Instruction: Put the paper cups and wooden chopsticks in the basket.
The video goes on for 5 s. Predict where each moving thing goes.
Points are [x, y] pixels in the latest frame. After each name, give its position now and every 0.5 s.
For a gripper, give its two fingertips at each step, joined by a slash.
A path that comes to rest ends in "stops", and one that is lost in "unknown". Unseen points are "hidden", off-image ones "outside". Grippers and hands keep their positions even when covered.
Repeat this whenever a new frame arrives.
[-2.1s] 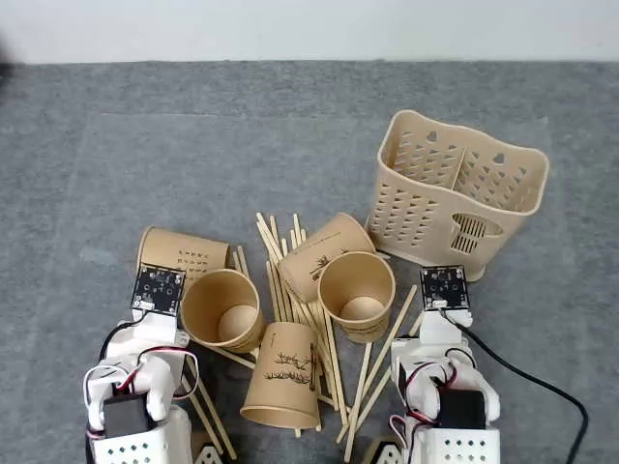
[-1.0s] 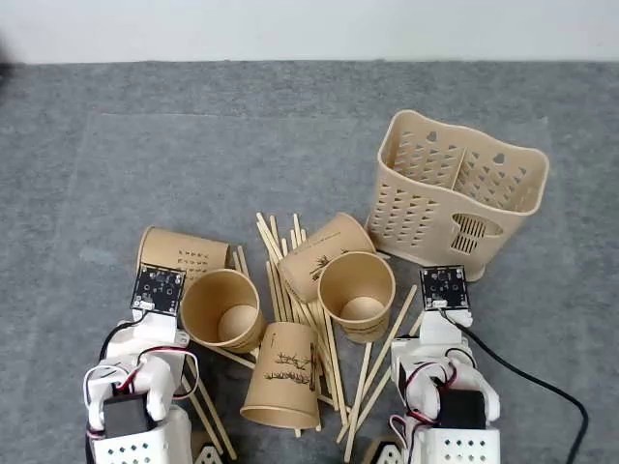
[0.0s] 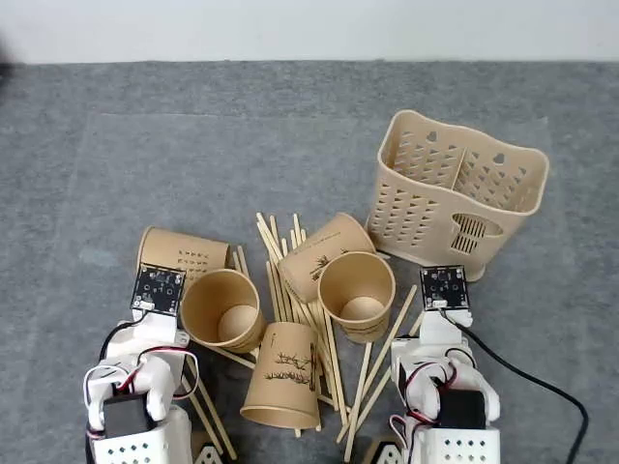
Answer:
brown paper cup: [357, 296] [357, 296] [357, 296] [357, 296] [357, 296] [357, 296] [347, 292] [364, 270] [434, 220] [512, 174] [506, 176]
brown paper cup: [327, 257] [327, 257] [327, 257] [327, 257] [327, 257] [327, 257] [317, 243] [304, 225] [312, 236] [331, 265] [339, 280]
left gripper: [158, 334]/[168, 334] [158, 334]/[168, 334] [158, 334]/[168, 334] [158, 334]/[168, 334] [158, 334]/[168, 334] [158, 334]/[168, 334] [158, 334]/[168, 334] [146, 326]/[157, 327] [108, 290]/[125, 290] [83, 254]/[113, 253] [100, 259]/[152, 259]
right gripper: [428, 332]/[439, 332] [419, 322]/[442, 323] [410, 313]/[445, 314] [399, 306]/[441, 306] [386, 302]/[426, 297] [372, 298]/[411, 288] [375, 295]/[392, 291] [397, 267]/[410, 265] [473, 217]/[489, 218] [549, 181]/[565, 184] [544, 179]/[560, 183]

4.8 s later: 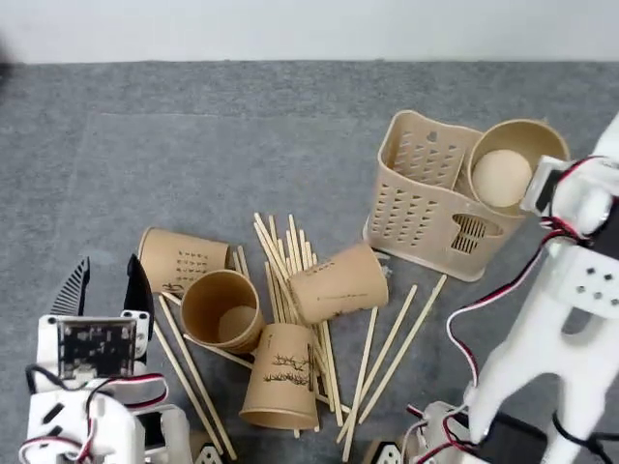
brown paper cup: [516, 168] [491, 188] stops
brown paper cup: [223, 311] [223, 311] [223, 311] [223, 310] [223, 306] [223, 303] [283, 240] [403, 189] [495, 172] [503, 145] [509, 122]
brown paper cup: [182, 262] [182, 262] [182, 262] [182, 261] [181, 260] [181, 258] hidden hidden [220, 167] [213, 177] [204, 191]
left gripper: [88, 256]/[133, 253] [119, 264]/[179, 268] [138, 279]/[190, 282] [156, 289]/[197, 291] [172, 290]/[198, 293] [188, 292]/[198, 295] [233, 220]/[247, 223] [349, 151]/[362, 155] [450, 133]/[462, 136] [458, 107]/[471, 109] [466, 85]/[478, 87]
right gripper: [549, 173]/[563, 177] [535, 188]/[555, 193] [535, 205]/[566, 214] [543, 218]/[580, 231] [565, 226]/[599, 243] [586, 235]/[617, 254] [609, 263]/[617, 288] outside outside outside outside

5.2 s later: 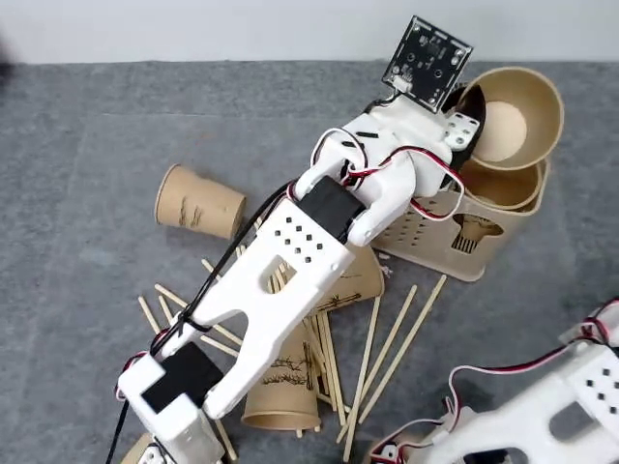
brown paper cup: [510, 120] [487, 164] [489, 161] [503, 163] [498, 180] stops
brown paper cup: [199, 203] [189, 234] [193, 216] [194, 214] [192, 221] [190, 232] stops
left gripper: [466, 84]/[480, 86] [478, 141]/[490, 143] [458, 141]/[471, 145] [472, 88]/[502, 101] [434, 82]/[482, 98] [258, 75]/[311, 84] [113, 139]/[162, 141] [60, 182]/[105, 180] [44, 209]/[87, 203] [25, 232]/[66, 224] [21, 237]/[62, 228]
right gripper: outside outside outside outside outside outside [484, 270]/[523, 279] [382, 313]/[415, 301] [310, 386]/[327, 355] [295, 436]/[300, 401] [285, 425]/[295, 396]

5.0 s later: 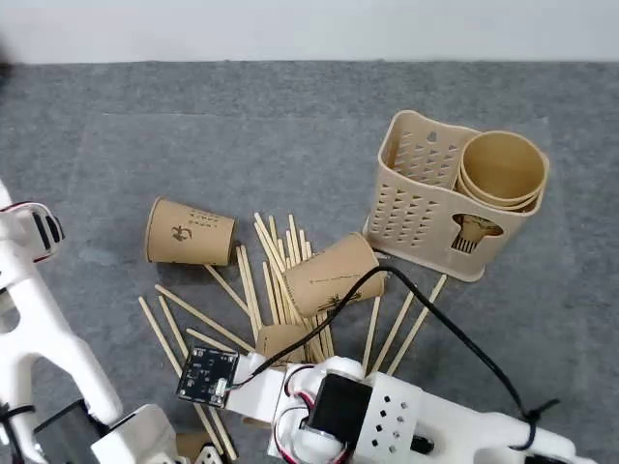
brown paper cup: [281, 379] [254, 375] [221, 386] [213, 403] [206, 414] [201, 412] [202, 412] [216, 396] [262, 310] [378, 215] [472, 189]
wooden chopstick: [255, 332] [236, 333] [227, 333] stops
wooden chopstick: [260, 329] [250, 327] [242, 327] stops
wooden chopstick: [282, 348] [269, 350] stops
right gripper: [285, 425]/[295, 396] [274, 404]/[286, 379] [261, 397]/[275, 370] [261, 401]/[275, 374] [250, 418]/[260, 391] [230, 435]/[235, 413] [230, 425]/[235, 413] [250, 395]/[256, 384] [304, 305]/[314, 295] [418, 228]/[431, 221] [507, 211]/[521, 211]

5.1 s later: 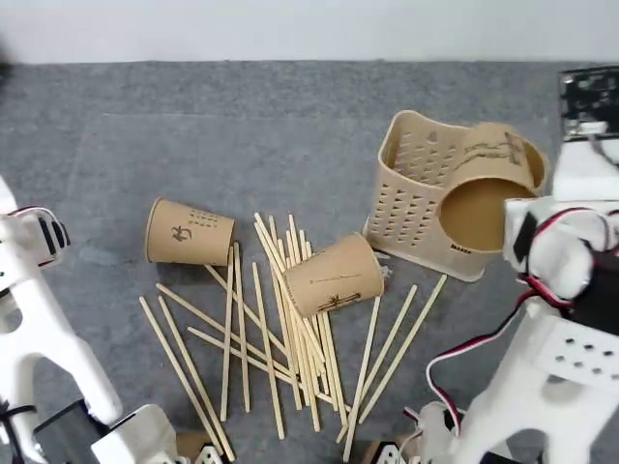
brown paper cup: [488, 188] [497, 187] [512, 170] [513, 165] [502, 171] stops
brown paper cup: [190, 232] [190, 232] [190, 232] [190, 232] [190, 232] [192, 232] [198, 232] [210, 235] [232, 244] [246, 253] [232, 259]
left gripper: [27, 241]/[69, 233] [27, 241]/[69, 233] [27, 241]/[69, 233] [40, 240]/[82, 234] [71, 235]/[113, 231] [96, 227]/[138, 222] [120, 224]/[157, 217] [151, 228]/[186, 220] [194, 242]/[229, 236] [227, 257]/[261, 254] [215, 256]/[250, 250]
right gripper: [523, 211]/[537, 213] [532, 211]/[545, 214] [546, 181]/[560, 184] [542, 162]/[563, 165] [508, 158]/[545, 160] [465, 162]/[510, 161] [413, 182]/[454, 176] [408, 194]/[448, 189] [475, 197]/[515, 199] [508, 200]/[548, 205] [512, 201]/[552, 207]

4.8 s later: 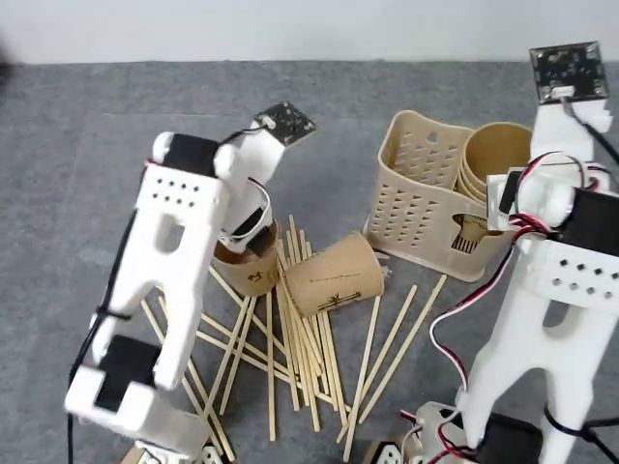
brown paper cup: [246, 255] [212, 264] [197, 271] [194, 273] [198, 272] [205, 272] [212, 265] [231, 253] [239, 248] stops
left gripper: [230, 259]/[263, 255] [193, 252]/[230, 243] [153, 254]/[189, 240] [101, 281]/[134, 265] [97, 291]/[128, 276] [126, 286]/[157, 273] [153, 274]/[180, 259] [194, 267]/[217, 256] [211, 263]/[234, 253] [210, 259]/[237, 250] [210, 256]/[239, 247]

